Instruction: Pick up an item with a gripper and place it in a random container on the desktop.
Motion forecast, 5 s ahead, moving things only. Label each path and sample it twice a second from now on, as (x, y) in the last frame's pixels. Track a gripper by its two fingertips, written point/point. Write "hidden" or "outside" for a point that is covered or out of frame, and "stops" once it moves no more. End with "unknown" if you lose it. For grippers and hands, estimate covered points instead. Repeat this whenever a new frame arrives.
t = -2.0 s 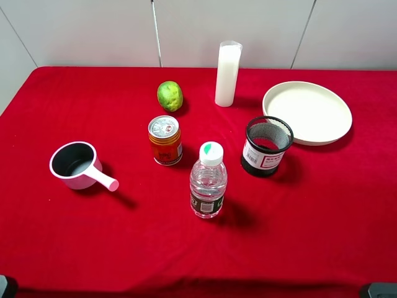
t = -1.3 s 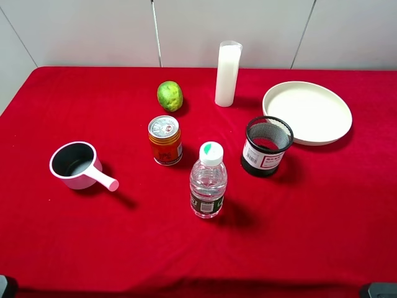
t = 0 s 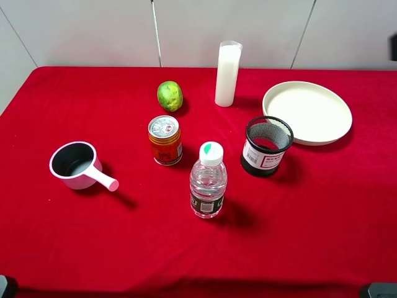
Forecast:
black robot gripper: outside (288, 46)/(365, 14) (228, 63)/(279, 28) (205, 90)/(251, 53) (183, 118)/(223, 79) (167, 126)/(203, 86) (154, 120)/(190, 83) (149, 126)/(182, 91) (151, 138)/(181, 104) (154, 150)/(180, 117) (156, 159)/(180, 126)

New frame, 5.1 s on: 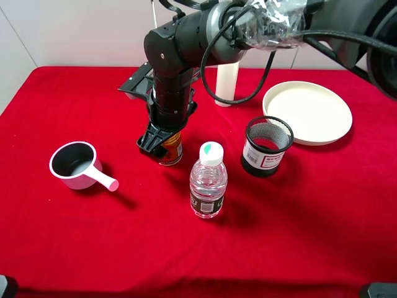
gold Red Bull can: (166, 140) (166, 141) (166, 141) (166, 141) (170, 138) (175, 126) (187, 116) (206, 89) (226, 55) (266, 43) (300, 44)
black robot gripper: (156, 161)/(181, 129) (158, 159)/(178, 132) (159, 158)/(175, 135) (159, 157)/(174, 136) (162, 154)/(179, 132) (166, 142)/(185, 119) (176, 132)/(198, 107) (193, 104)/(218, 79) (212, 69)/(239, 45) (250, 54)/(281, 32) (284, 52)/(316, 34)

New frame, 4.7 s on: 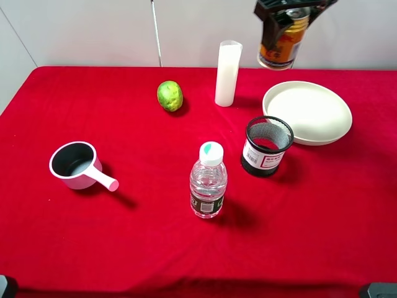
gold Red Bull can: (283, 39) (313, 48) (317, 68) (322, 88) (314, 99) (308, 101) stops
black robot gripper: (267, 48)/(300, 28) (296, 56)/(328, 39) (302, 76)/(332, 62) (307, 95)/(335, 84) (300, 105)/(328, 95) (297, 100)/(331, 95) (299, 98)/(336, 91) (310, 84)/(352, 77) (324, 76)/(375, 69) (351, 35)/(393, 28) outside

